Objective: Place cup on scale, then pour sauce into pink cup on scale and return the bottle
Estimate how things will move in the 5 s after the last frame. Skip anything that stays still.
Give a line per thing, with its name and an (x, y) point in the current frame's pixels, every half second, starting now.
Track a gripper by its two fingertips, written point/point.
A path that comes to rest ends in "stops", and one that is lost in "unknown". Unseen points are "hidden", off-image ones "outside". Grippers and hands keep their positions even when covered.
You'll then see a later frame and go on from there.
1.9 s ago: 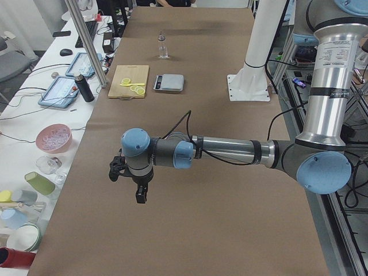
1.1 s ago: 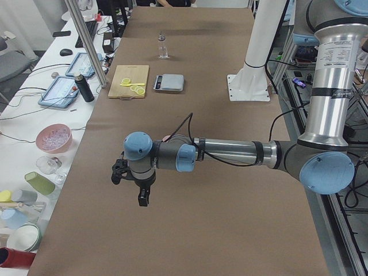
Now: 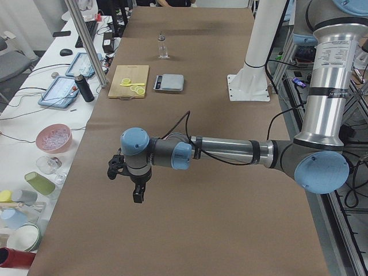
pink cup: hidden hidden hidden (170, 144) (170, 144) (170, 144) (168, 141) (161, 120) (159, 98) (167, 75) (170, 71)
robot's left gripper: (141, 199)/(146, 179) (137, 191)/(142, 171) (145, 154)/(147, 138) (157, 151)/(158, 136) (165, 151)/(165, 138) (168, 154)/(169, 142) (169, 151)/(170, 147) (163, 137)/(163, 137) (160, 100)/(160, 100) (170, 78)/(170, 78) (172, 73)/(172, 73)
robot's right gripper: (181, 3)/outside (181, 2)/outside (180, 2)/outside (180, 2)/outside (180, 2)/outside (180, 2)/outside (180, 2)/outside (178, 0)/outside outside stops

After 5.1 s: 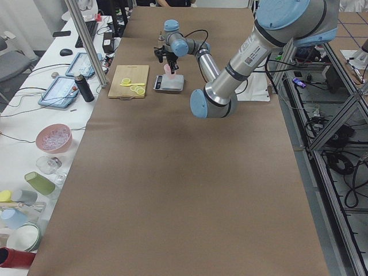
robot's left gripper: (173, 74)/(172, 74) (175, 76)/(175, 76) (175, 78)/(172, 73) (174, 78)/(169, 68) (172, 80)/(167, 70) (170, 82)/(166, 72) (166, 86)/(162, 76) (164, 87)/(160, 77) (163, 89)/(159, 79) stops
robot's right gripper: outside outside outside outside (176, 19)/(172, 14) (178, 35)/(175, 30) (174, 42)/(171, 37) (170, 46)/(167, 41) (167, 49)/(164, 43) (164, 50)/(162, 44) (163, 51)/(160, 45)

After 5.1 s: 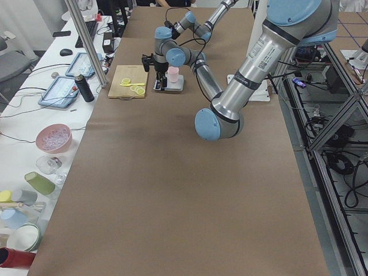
clear glass sauce bottle: hidden hidden (158, 34) (160, 40) (163, 45) (165, 44) (167, 44) (166, 45) (165, 46) stops
robot's left gripper: (162, 90)/(158, 80) (159, 90)/(156, 80) (144, 101)/(144, 90) (130, 120)/(134, 109) (127, 134)/(132, 122) (126, 136)/(131, 124) (126, 136)/(131, 124) (126, 138)/(131, 126) (124, 142)/(129, 129) stops
robot's right gripper: (162, 51)/(160, 45) (158, 48)/(156, 43) (151, 43)/(149, 37) (151, 43)/(147, 35) (163, 52)/(160, 43) (166, 50)/(164, 41) (166, 49)/(164, 41) (164, 51)/(163, 44) (163, 51)/(161, 44) (162, 52)/(161, 44) (162, 55)/(160, 46)

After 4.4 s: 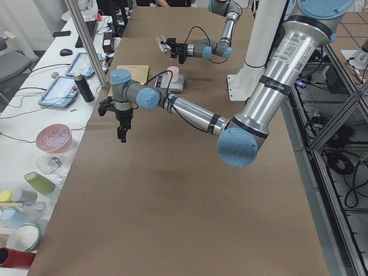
clear glass sauce bottle: (164, 47) (163, 46) (162, 44) (164, 35) (167, 32) (169, 35) (171, 37) stops
robot's left gripper: (124, 142)/(129, 129) (124, 141)/(129, 129) (123, 139)/(128, 127) (123, 135)/(128, 122) stops
robot's right gripper: (162, 51)/(161, 44) (162, 55)/(161, 46) (160, 51)/(158, 42) (162, 40)/(161, 33) (166, 35)/(165, 30) (167, 39)/(167, 35) (168, 40)/(168, 36) (168, 41)/(169, 36) (170, 40)/(170, 34) (178, 34)/(177, 29) (176, 19)/(177, 15)

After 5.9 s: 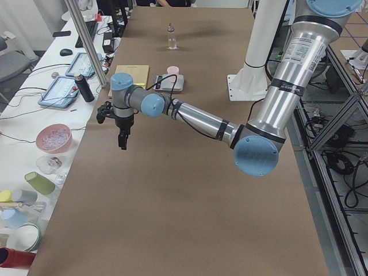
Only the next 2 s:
robot's left gripper: (124, 149)/(128, 135) (132, 170)/(134, 152) (144, 195)/(147, 175) (149, 202)/(150, 181) (149, 203)/(150, 182)

